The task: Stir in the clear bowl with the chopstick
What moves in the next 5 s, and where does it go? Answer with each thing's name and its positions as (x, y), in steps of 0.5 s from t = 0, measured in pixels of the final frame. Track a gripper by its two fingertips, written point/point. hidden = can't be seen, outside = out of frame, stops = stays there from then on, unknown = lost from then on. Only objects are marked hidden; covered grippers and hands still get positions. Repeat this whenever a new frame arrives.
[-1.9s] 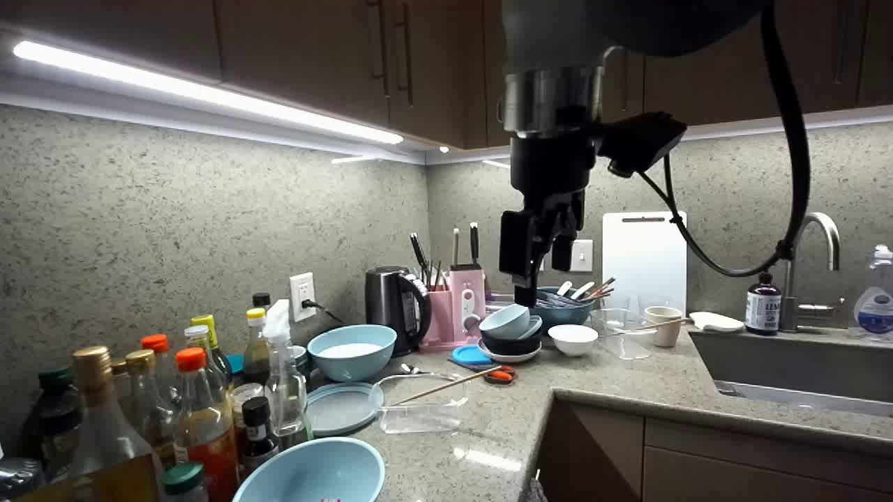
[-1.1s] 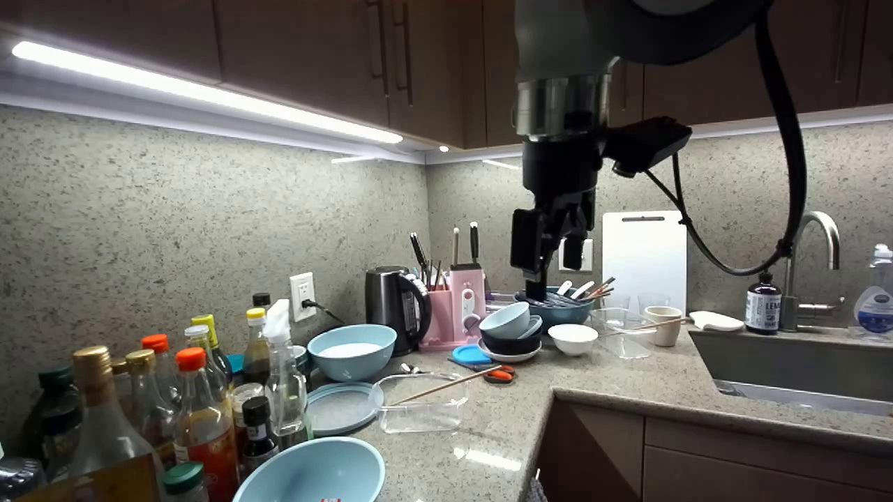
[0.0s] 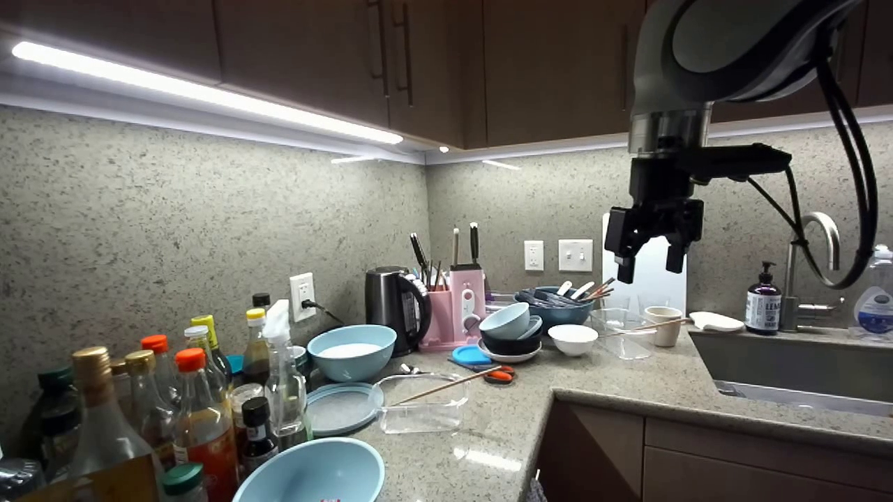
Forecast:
gripper: (672, 273)/(627, 283) (687, 279)/(650, 290) (707, 282)/(680, 289) (704, 283)/(677, 291) (717, 299)/(691, 305) (714, 305)/(690, 309) (707, 309)/(681, 312) (699, 302)/(671, 308) (693, 298)/(666, 304) (680, 303)/(653, 311) (675, 311)/(651, 321)

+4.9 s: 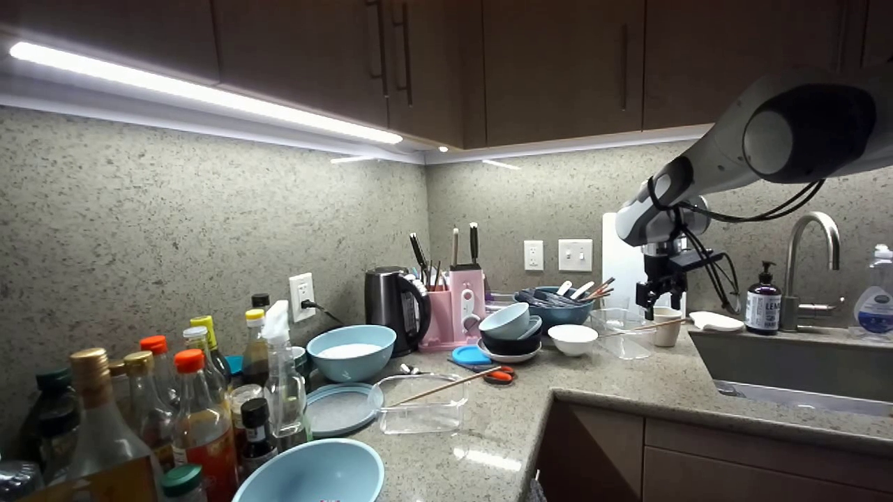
wooden chopstick: (646, 328) (646, 328) (646, 328) (646, 328) (646, 328) (646, 328) (646, 328) (646, 325) (652, 320) (666, 319) (661, 319)
gripper: (675, 310)/(651, 320) (678, 320)/(655, 328) (687, 328)/(675, 330) (684, 326)/(682, 327) (688, 327)/(675, 329) (688, 331)/(667, 334) (679, 335)/(671, 336) (674, 333)/(673, 333) (693, 319)/(691, 319) (711, 307)/(709, 307) (703, 312)/(700, 312)

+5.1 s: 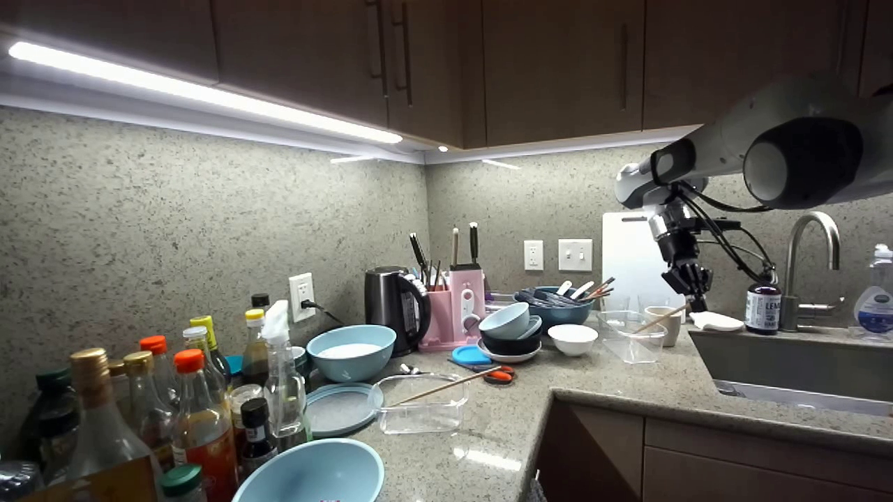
wooden chopstick: (660, 319) (661, 322) (663, 307) (654, 306) (646, 314) (674, 315) (696, 313) (705, 313) (680, 311) (659, 304) (645, 306)
clear plastic container: (632, 336) (632, 336) (636, 336) (636, 336) (628, 337) (634, 340) (644, 343) stops
gripper: (703, 312)/(701, 313) (705, 315)/(703, 315) (705, 301)/(703, 301) (693, 302)/(692, 302) (691, 301)/(690, 301) (717, 291)/(715, 292) (738, 288)/(737, 289) (745, 296)/(744, 297) (721, 291)/(720, 292) (699, 281)/(698, 282) (681, 279)/(681, 281)

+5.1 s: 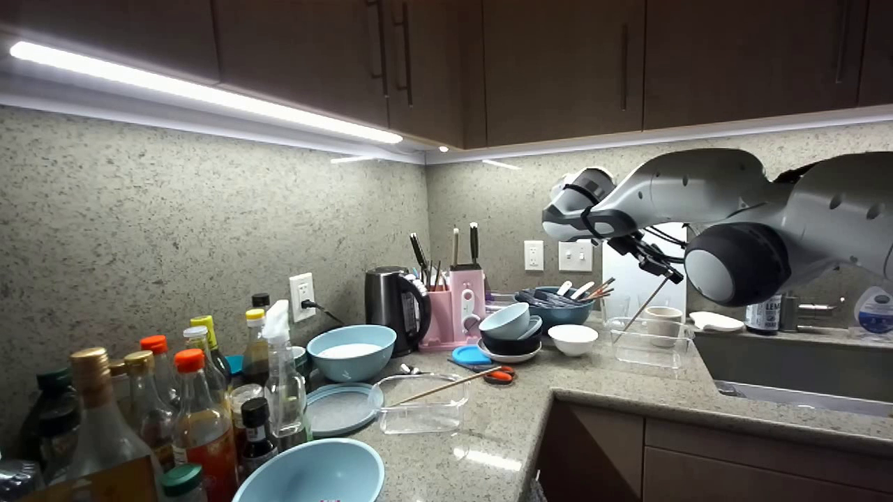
wooden chopstick: (643, 307) (669, 312) (699, 318) (712, 315) (708, 309) (699, 303) (684, 300) (681, 300) (676, 295) (659, 303) (623, 317)
clear plastic container: (649, 342) (648, 343) (653, 345) (659, 348) (660, 348) (660, 347) (660, 347) (660, 347) (659, 347) (648, 347) (621, 351)
gripper: (681, 280)/(681, 281) (708, 278)/(707, 279) (742, 276)/(741, 276) (754, 284)/(753, 284) (747, 289)/(746, 290) (742, 281)/(741, 282) (726, 273)/(725, 274) (728, 267)/(727, 268) (716, 266)/(715, 266) (713, 271)/(714, 272) (653, 290)/(653, 291)

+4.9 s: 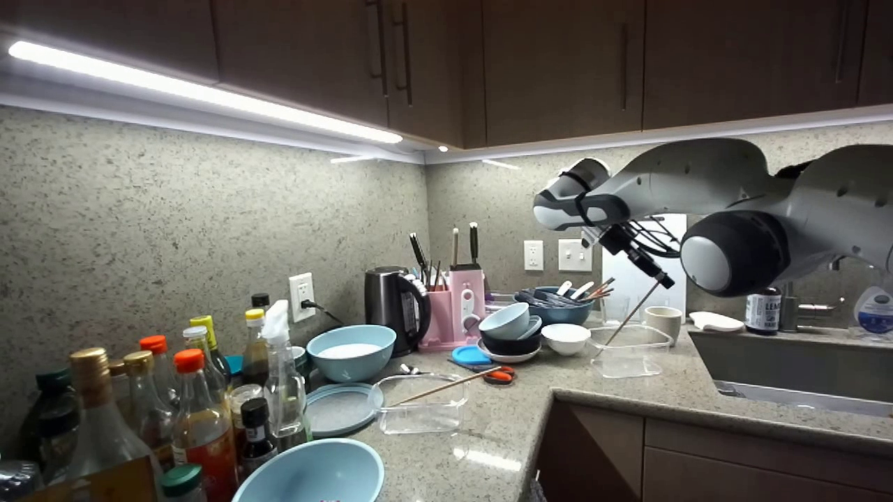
wooden chopstick: (631, 315) (601, 322) (646, 315) (661, 313) (649, 312) (634, 313) (648, 313) (674, 310) (694, 308) (664, 319) (634, 330)
clear plastic container: (628, 350) (602, 354) (600, 354) (620, 353) stops
gripper: (671, 286)/(671, 286) (637, 292)/(637, 293) (684, 289)/(683, 289) (723, 286)/(722, 286) (689, 280)/(688, 280) (670, 285)/(668, 286) (684, 284)/(683, 284) (717, 281)/(716, 281) (738, 280)/(737, 281) (710, 286)/(709, 286) (672, 300)/(671, 300)

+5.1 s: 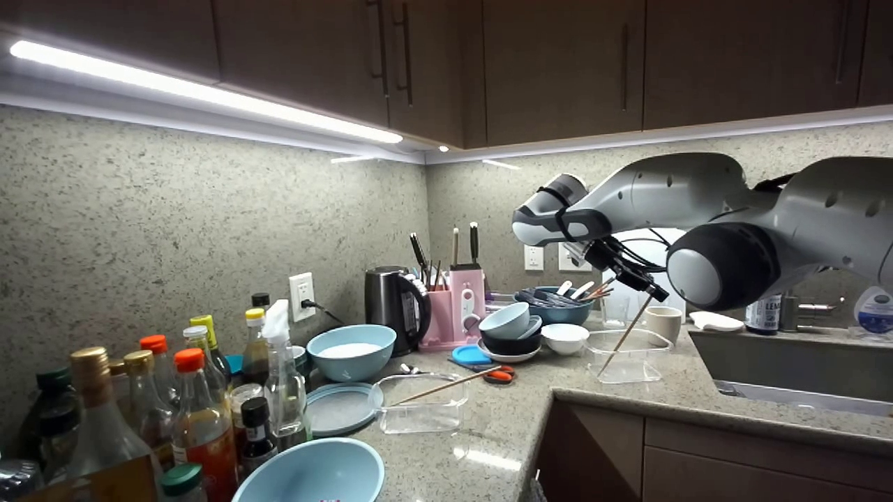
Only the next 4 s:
wooden chopstick: (627, 333) (621, 324) (632, 319) (663, 317) (650, 323) (642, 328) (636, 334) (645, 346) (645, 346)
gripper: (666, 298)/(666, 299) (658, 295)/(657, 296) (671, 290)/(671, 291) (704, 287)/(704, 288) (695, 302)/(694, 303) (680, 312)/(679, 312) (686, 321)/(685, 321) stops

